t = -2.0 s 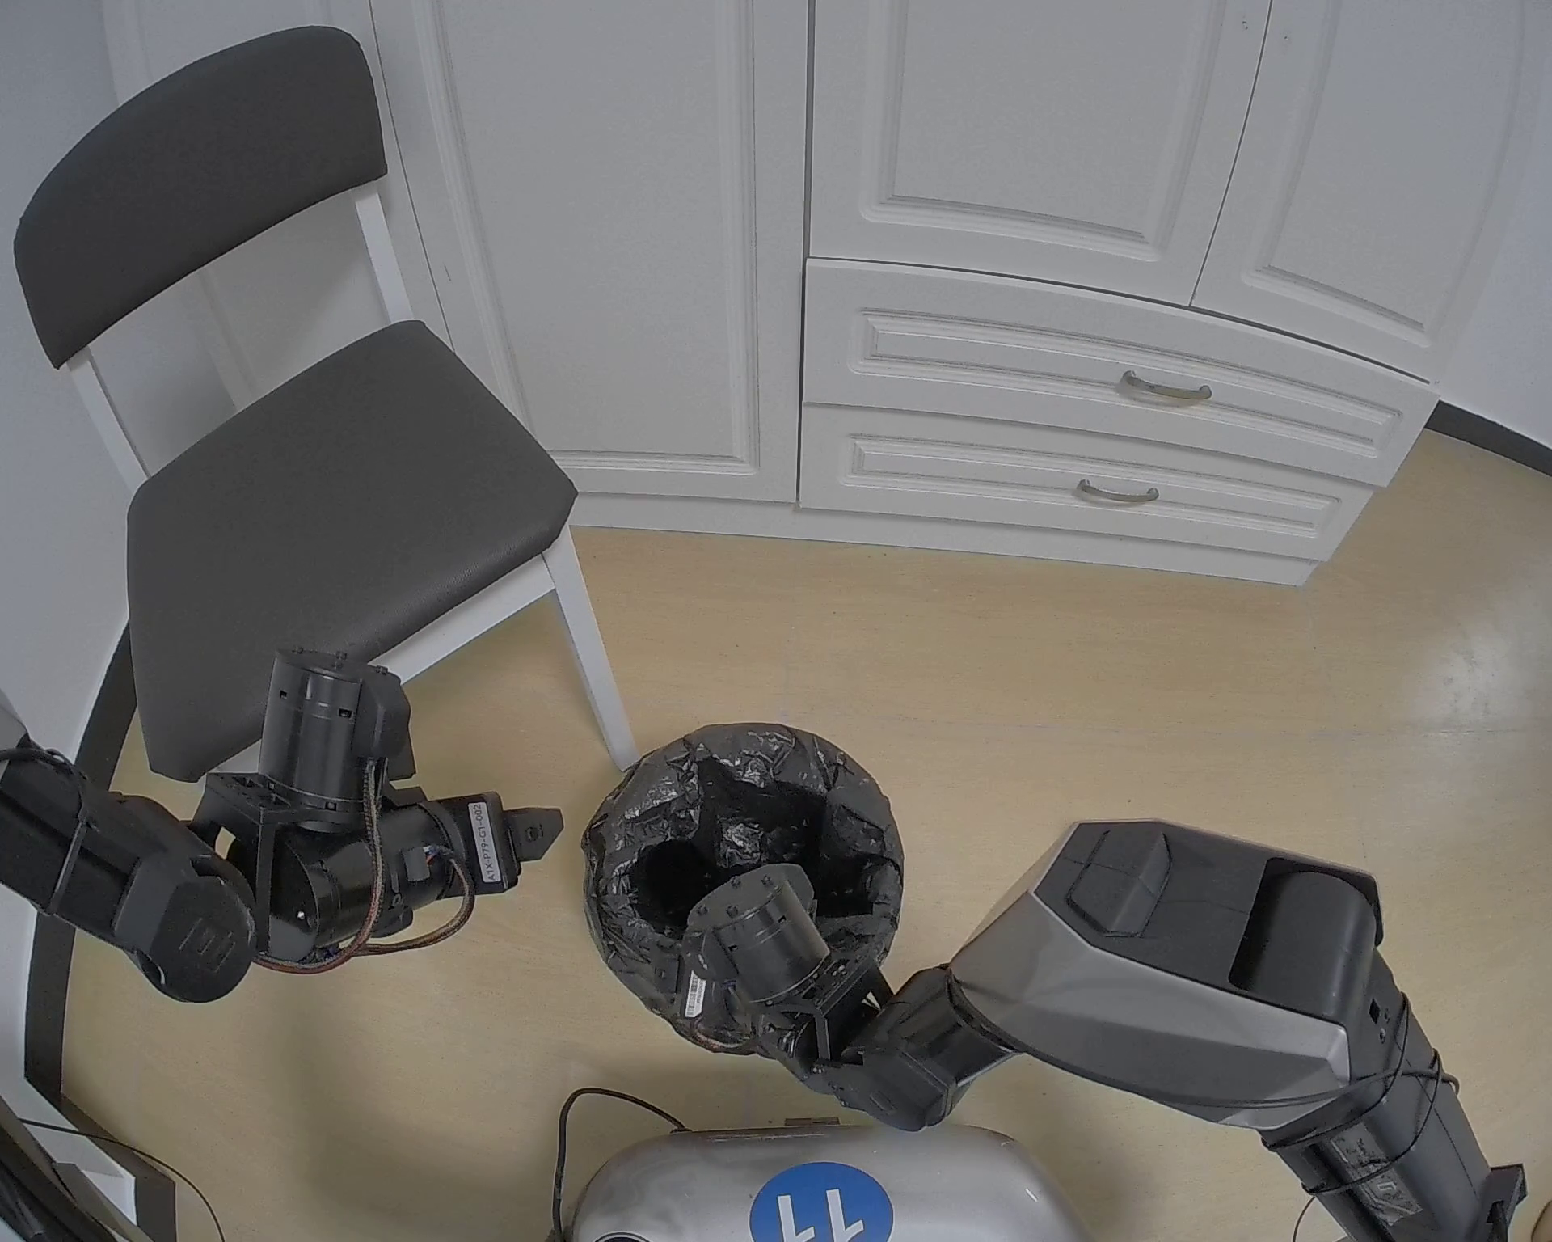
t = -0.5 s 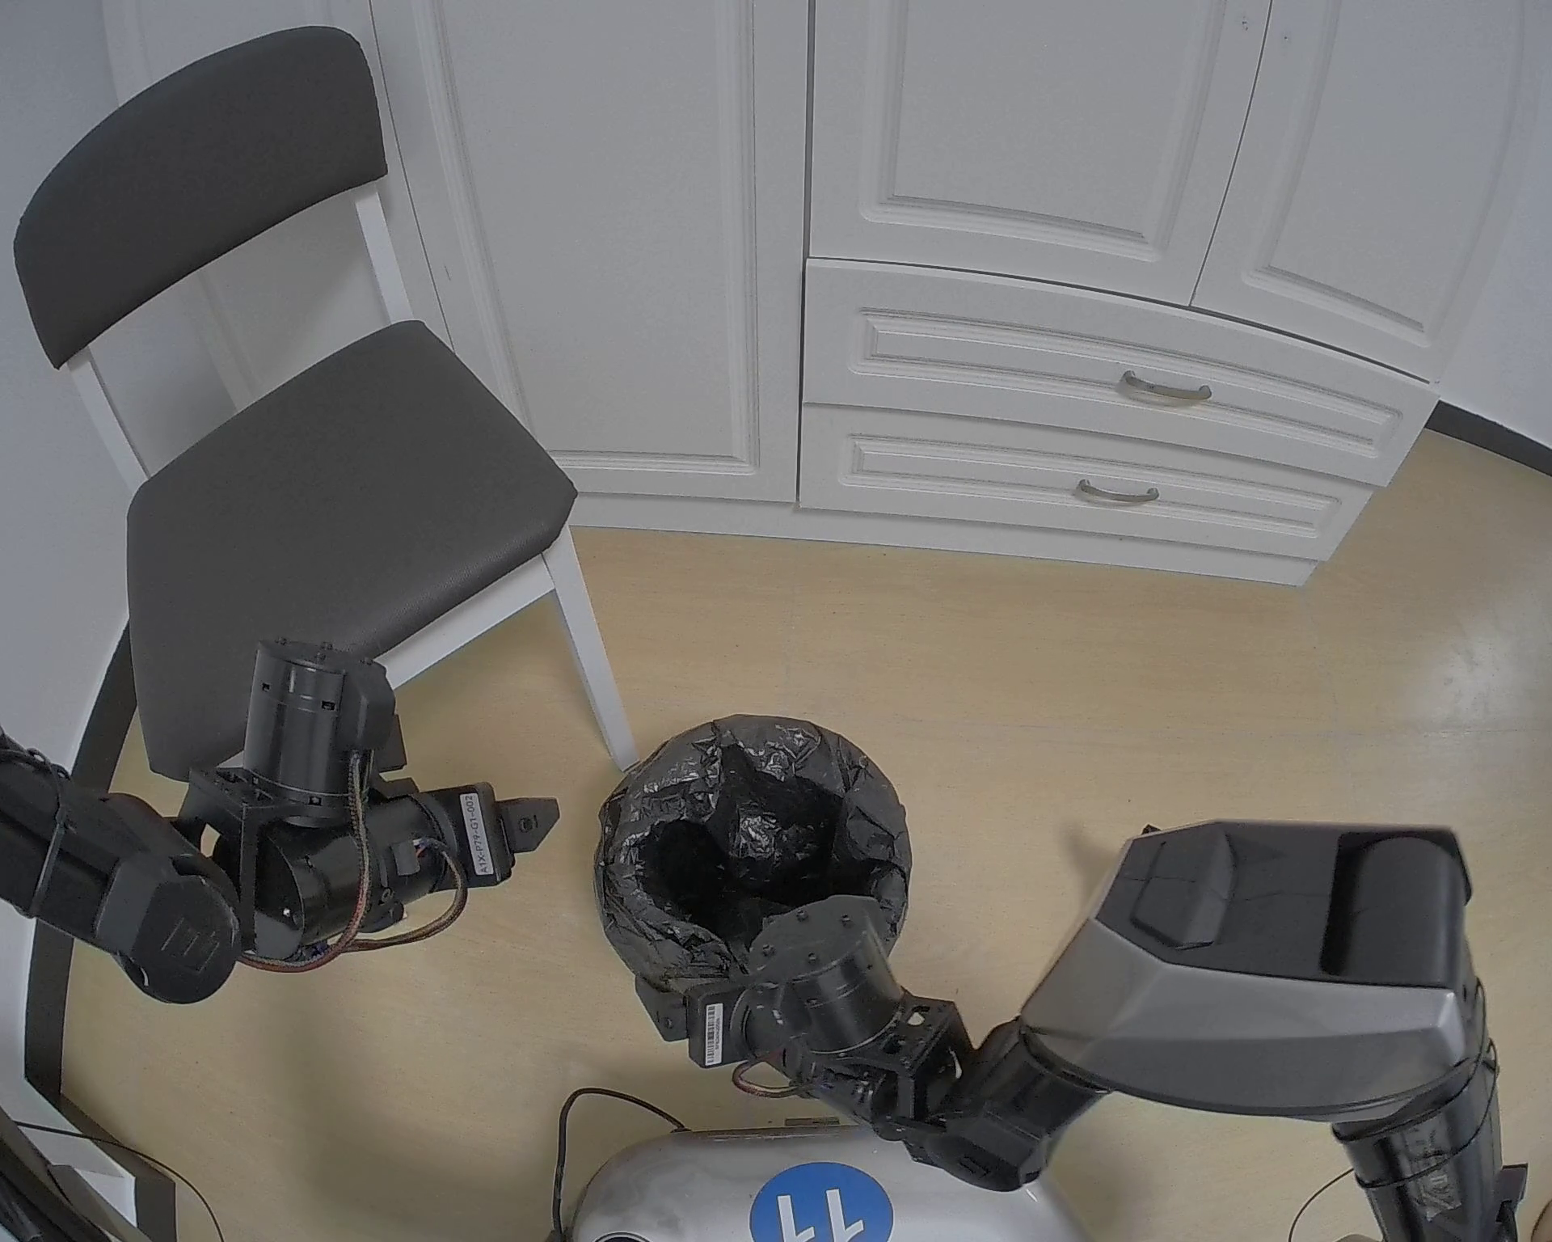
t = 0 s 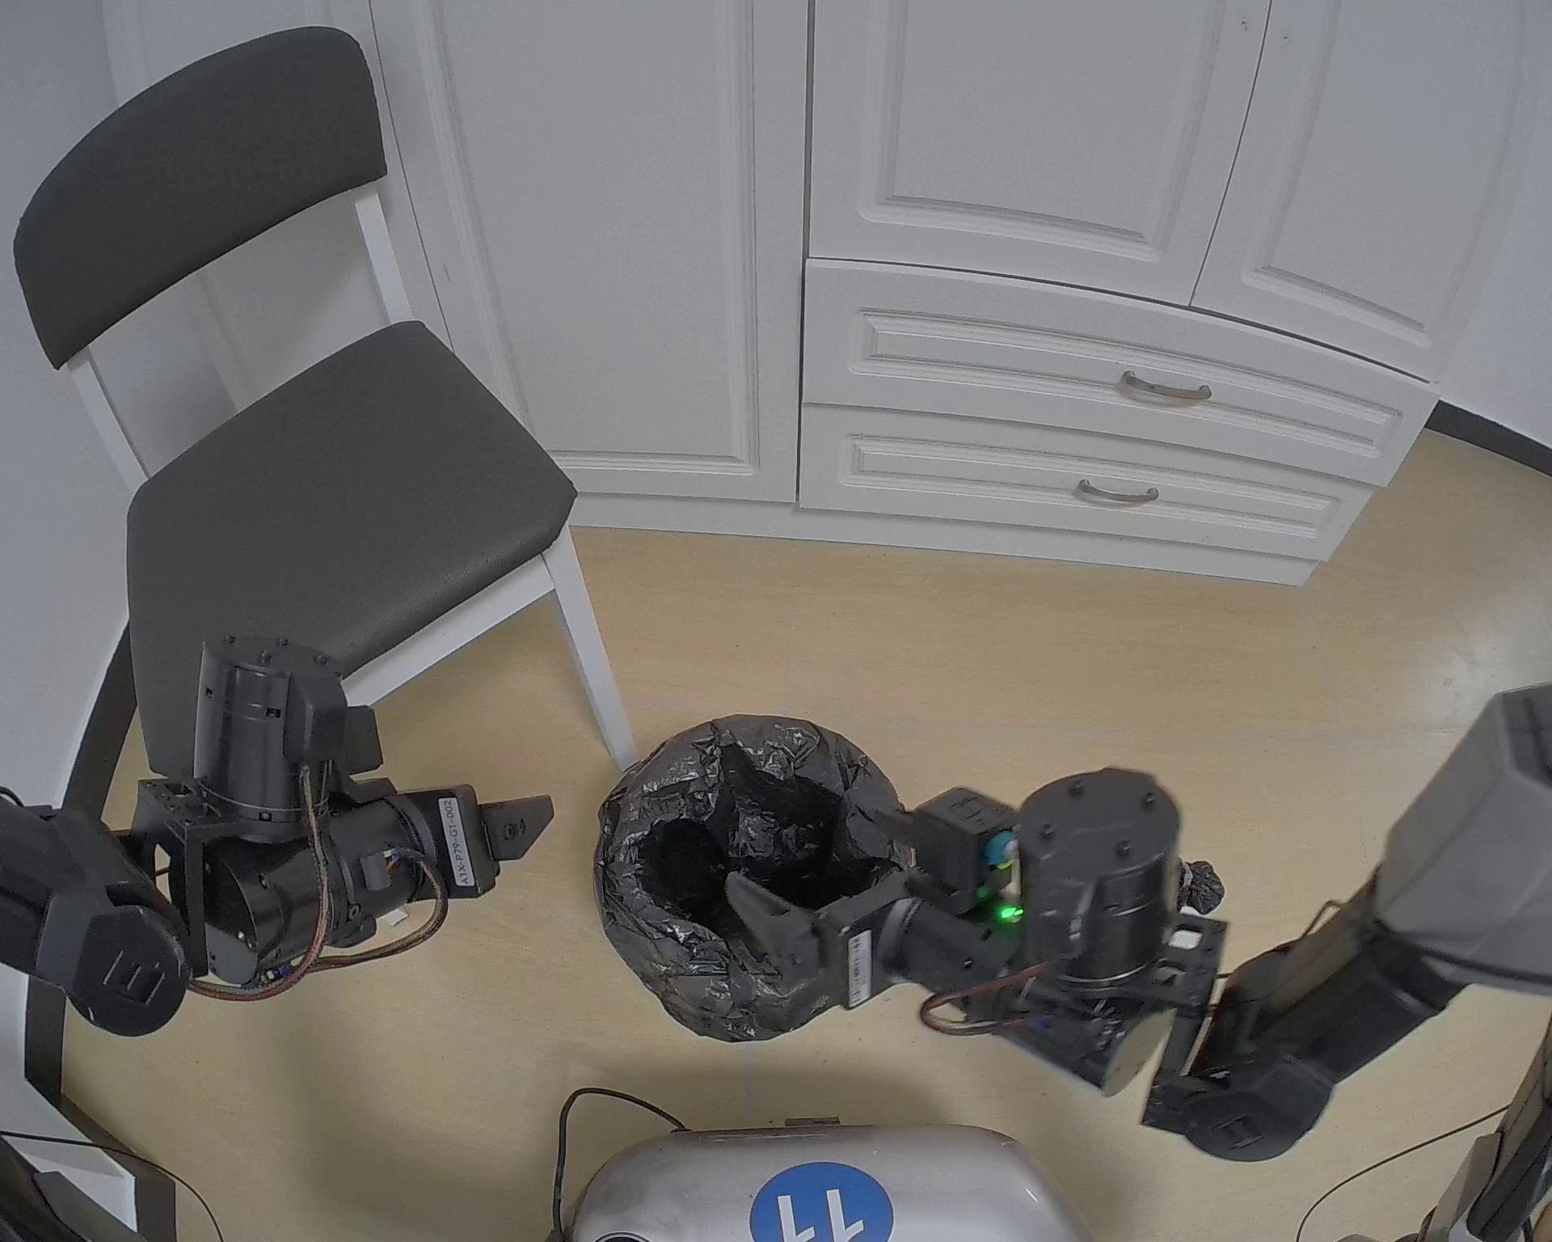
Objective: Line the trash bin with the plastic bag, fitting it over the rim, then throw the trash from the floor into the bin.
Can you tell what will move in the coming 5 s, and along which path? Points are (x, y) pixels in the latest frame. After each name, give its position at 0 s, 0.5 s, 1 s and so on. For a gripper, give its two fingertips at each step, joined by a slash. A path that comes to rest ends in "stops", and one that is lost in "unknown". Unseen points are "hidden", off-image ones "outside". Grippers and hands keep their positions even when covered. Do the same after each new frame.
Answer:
crumpled black wrapper with white label: (1166, 907) (1166, 907) (1166, 907) (1166, 907) (1166, 907) (1165, 897) (1162, 884) (1160, 871) (1055, 766) (924, 638) (758, 792)
robot's left gripper: (410, 817)/(543, 805) (359, 855)/(502, 880) (288, 838)/(435, 882) (267, 839)/(415, 884) (255, 844)/(400, 891) (219, 858)/(355, 903) (222, 869)/(356, 914) (218, 872)/(350, 914) (209, 865)/(341, 907) (185, 860)/(315, 903) (179, 856)/(308, 899)
robot's right gripper: (739, 882)/(880, 817) (960, 846)/(1099, 760) (1107, 830)/(1212, 767) (1168, 683)/(1249, 705) (1148, 758)/(1216, 791) (1153, 814)/(1218, 833) (1129, 885)/(1201, 876) (1151, 865)/(1156, 865) (1117, 740)/(1123, 742) (931, 594)/(937, 600) (729, 735)/(734, 739)

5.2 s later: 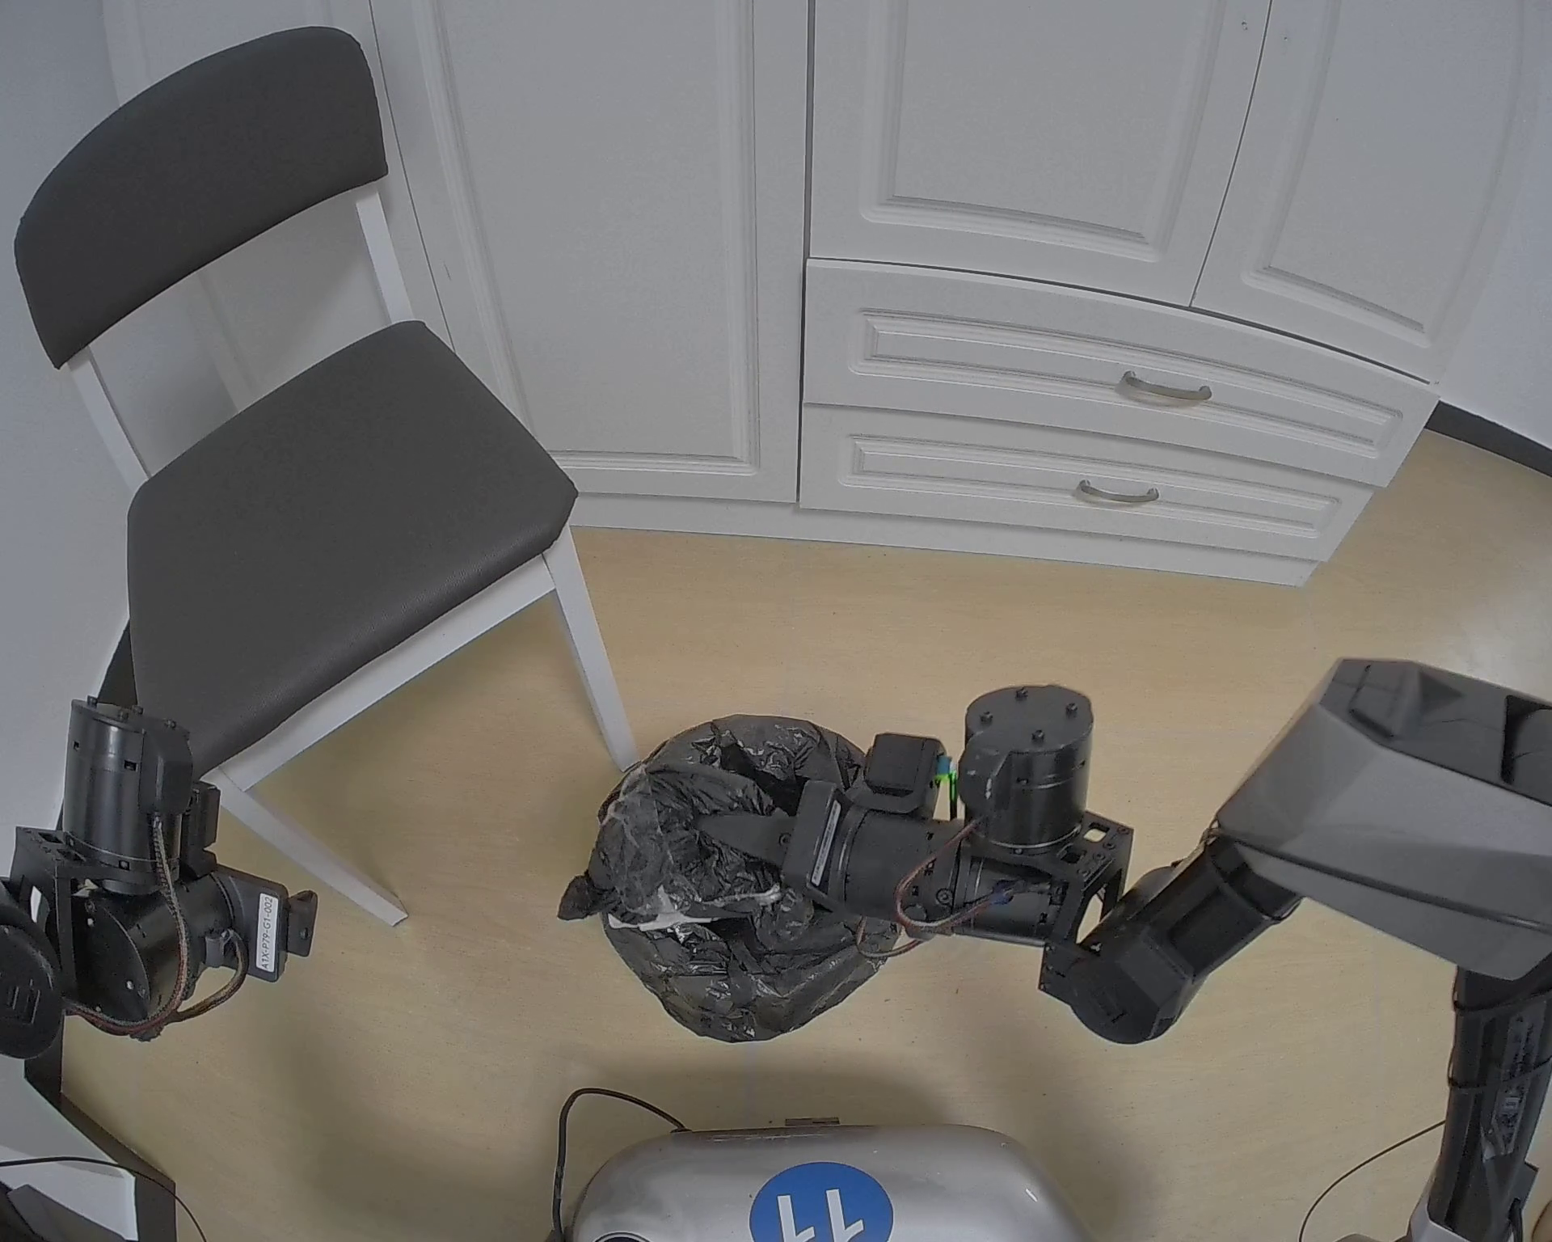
crumpled black wrapper with white label: (691, 854) (734, 850) (758, 853) (769, 856) (759, 874) stops
robot's left gripper: (178, 855)/(307, 898) (179, 850)/(308, 891) (180, 851)/(308, 892) (178, 849)/(307, 890) (177, 848)/(306, 888) (184, 814)/(317, 847) (75, 752)/(198, 764) outside/(85, 767) outside/(34, 828) outside outside
robot's right gripper: (703, 829)/(708, 832) (752, 836)/(757, 839) (769, 832)/(781, 839) (745, 817)/(818, 847) (737, 798)/(829, 799) (888, 759)/(1005, 730) (1050, 704)/(1167, 675) (1164, 714)/(1275, 685) (1329, 693)/(1430, 677) (1488, 766)/outside outside

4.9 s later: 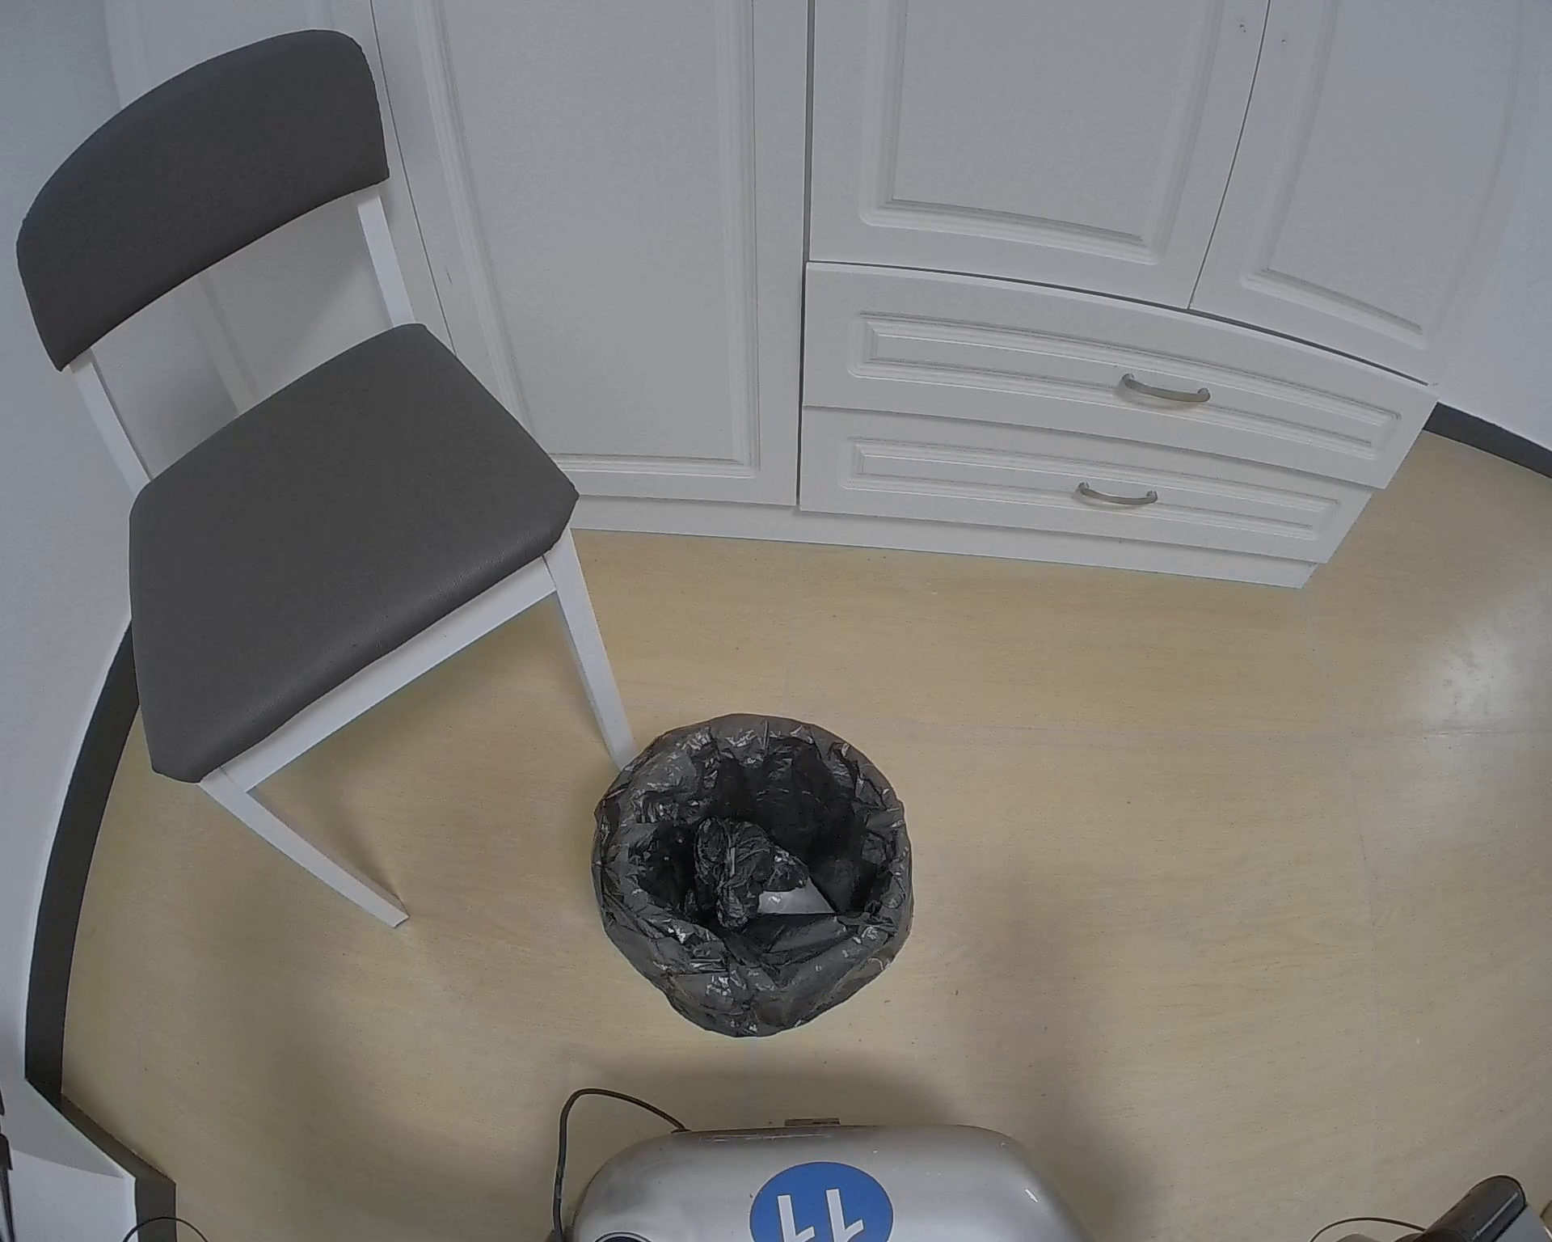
robot's left gripper: outside outside outside outside outside outside/(8, 1006) outside/(7, 1004) outside/(20, 1011) outside/(28, 1015) outside/(36, 1019) outside/(41, 1021)
robot's right gripper: outside (1505, 1001)/outside (1411, 1124)/(1491, 1010) (1393, 1168)/(1455, 1048) (1415, 1112)/(1491, 1011) (1413, 1116)/(1487, 1015) (1415, 1115)/(1486, 1016) (1414, 1115)/(1485, 1017) (1419, 1106)/(1490, 1012) (1435, 1076)/(1513, 996) (1432, 1081)/(1509, 998)

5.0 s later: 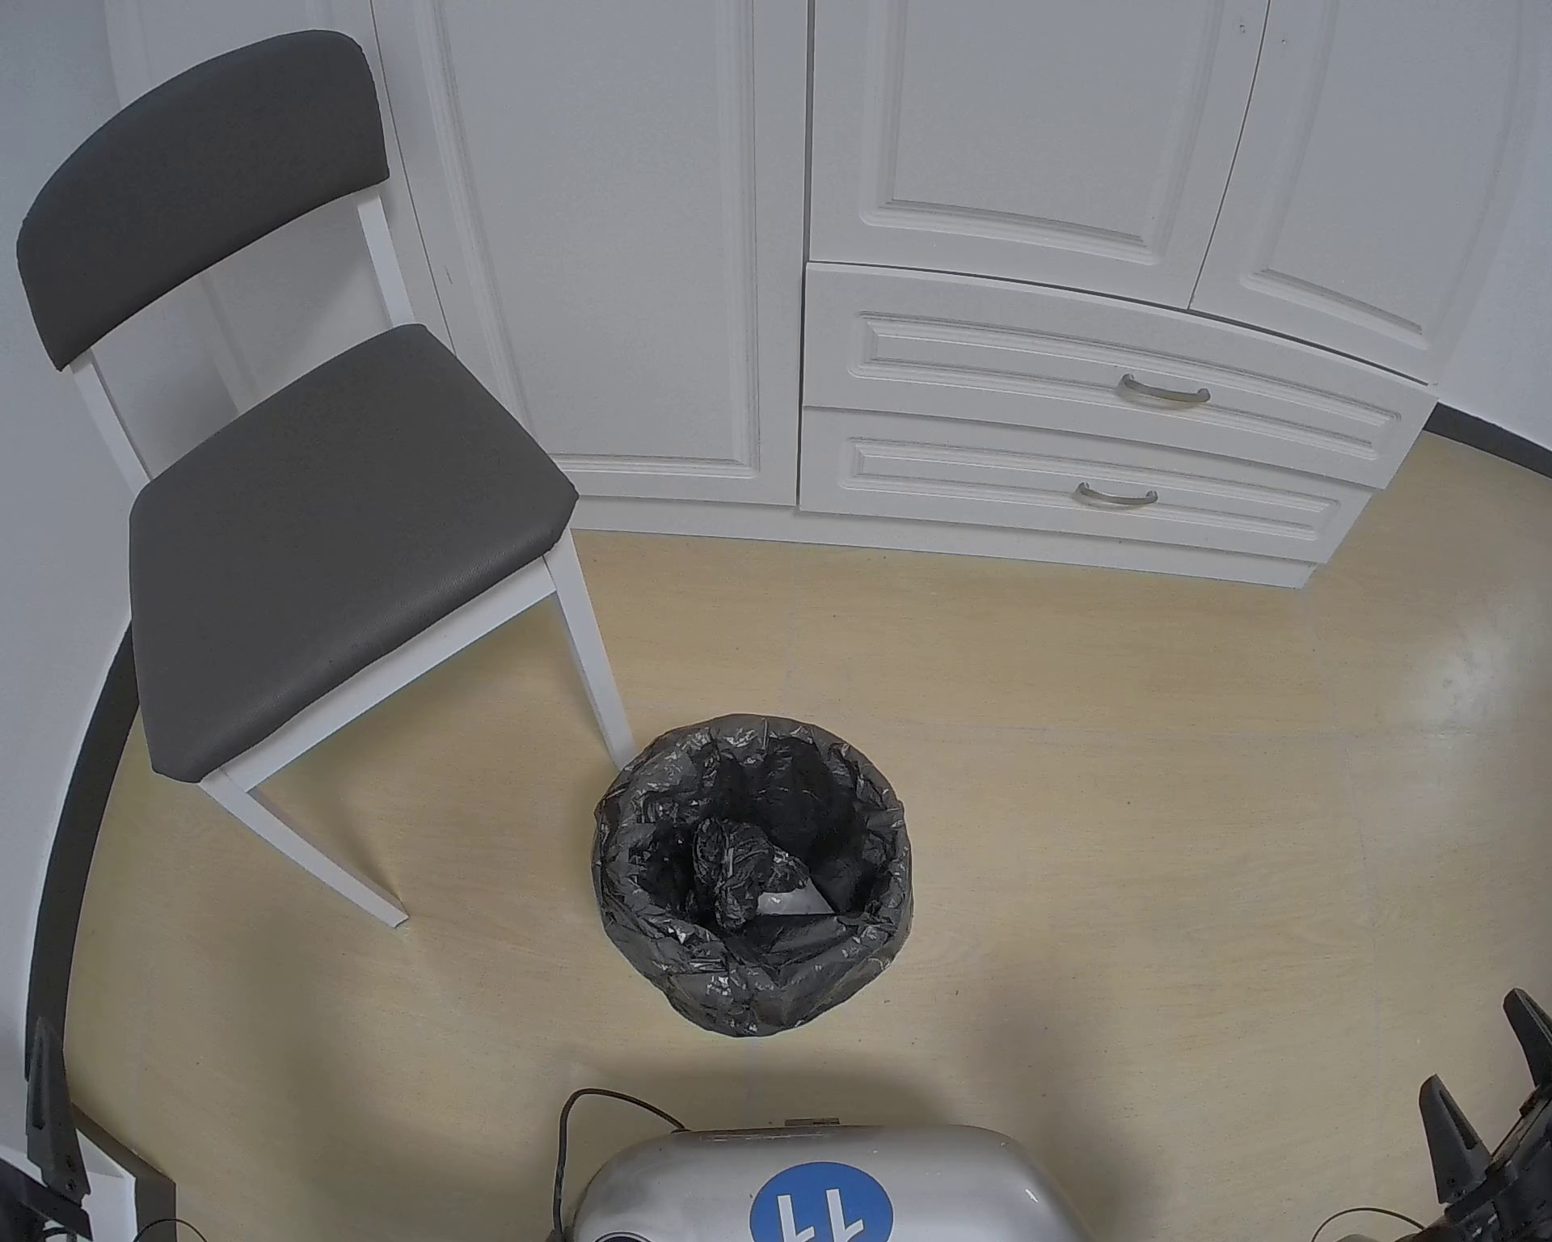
robot's left gripper: outside/(41, 1021) outside/(35, 1017) outside/(53, 1027) outside/(76, 1040) (18, 1023)/(137, 1078) (43, 1025)/(163, 1074) (110, 1051)/(221, 1119) (79, 1059)/(173, 1141) (32, 1070)/(122, 1218) (92, 1132)/outside outside/(113, 1128)
robot's right gripper: (1432, 1081)/(1509, 998) (1418, 1112)/(1484, 1019) (1417, 1112)/(1482, 1020) (1436, 1072)/(1518, 992) (1457, 1044)/(1545, 977) (1442, 1063)/(1531, 984) (1432, 1077)/(1517, 994) (1432, 1076)/(1517, 994) (1432, 1077)/(1516, 994) (1433, 1076)/(1515, 995) (1396, 1155)/(1463, 1038)

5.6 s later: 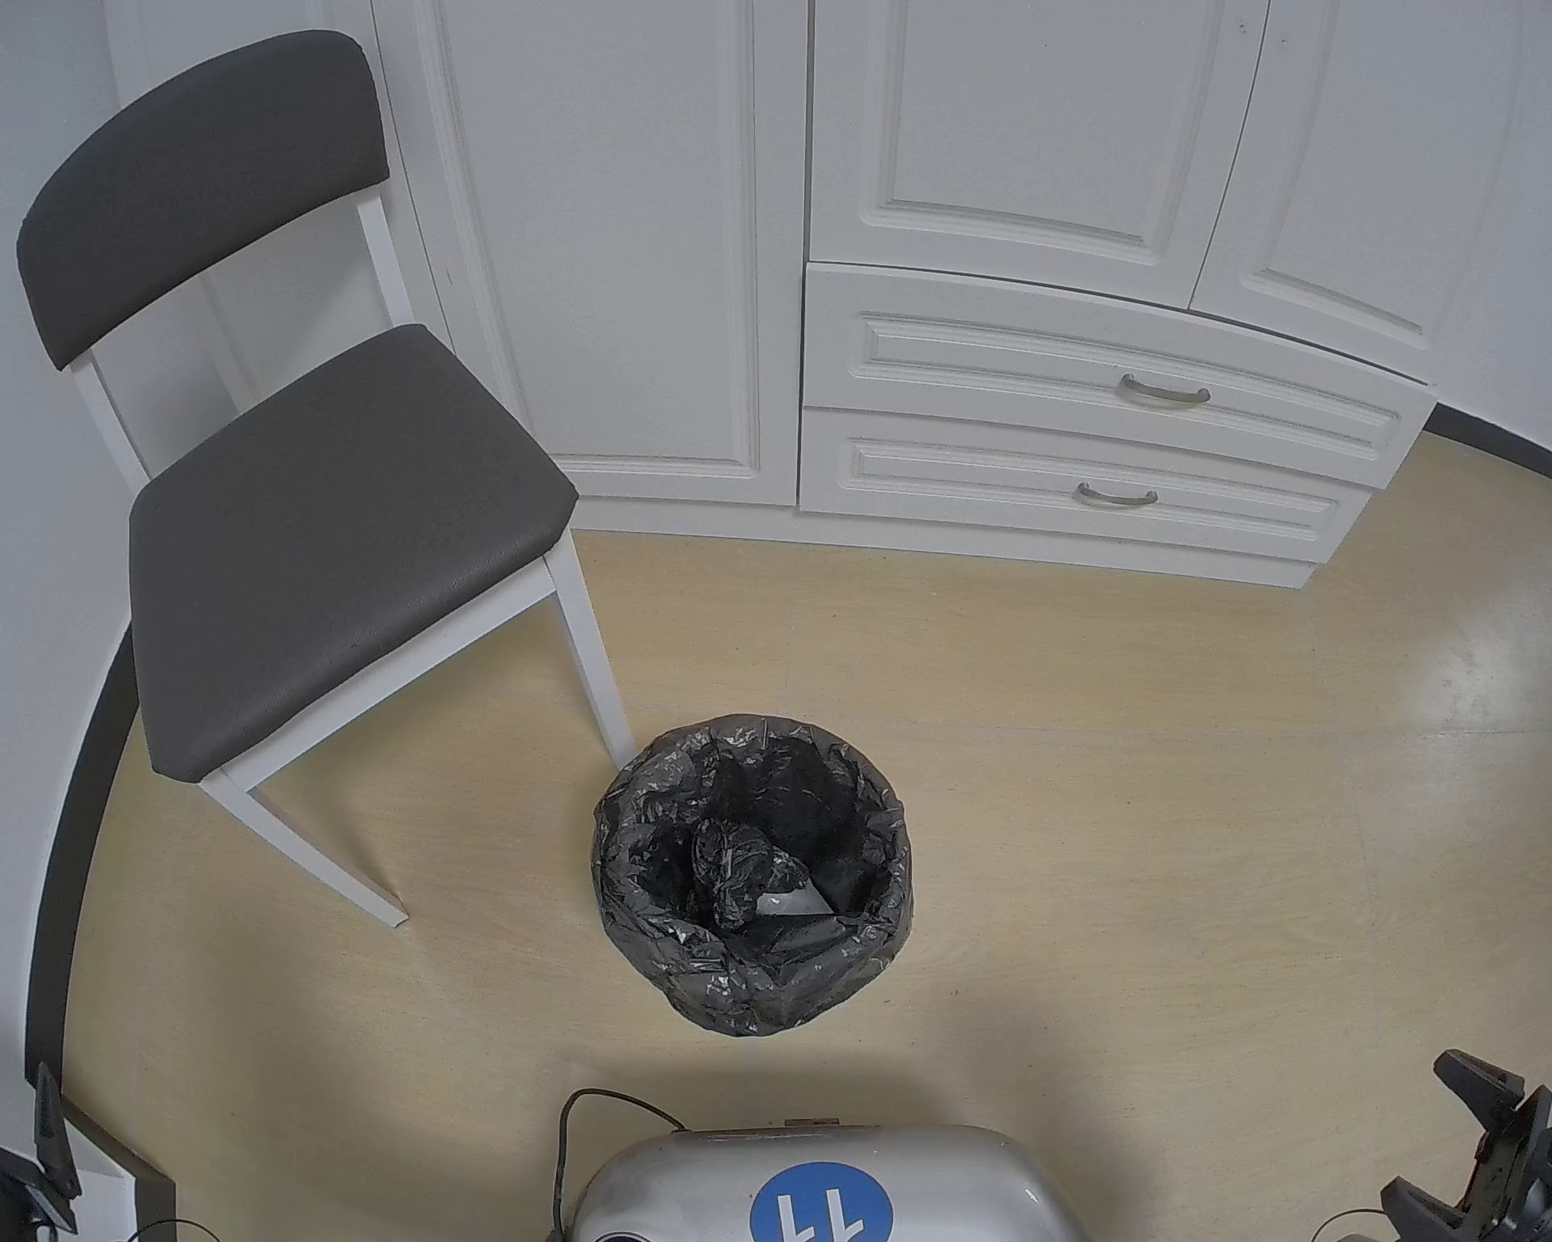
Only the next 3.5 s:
robot's left gripper: outside/(44, 1068) outside/(71, 1061) (19, 1052)/(131, 1087) (14, 1046)/(126, 1080) (24, 1053)/(135, 1085) (24, 1028)/(128, 1060) (72, 1044)/(184, 1101) (71, 1042)/(183, 1100)
robot's right gripper: (1394, 1184)/(1441, 1062) (1436, 1076)/(1509, 1000) (1454, 1048)/(1536, 986) (1442, 1062)/(1526, 991) (1453, 1049)/(1538, 986) (1470, 1030)/outside (1471, 1029)/outside (1440, 1062)/(1526, 1001)

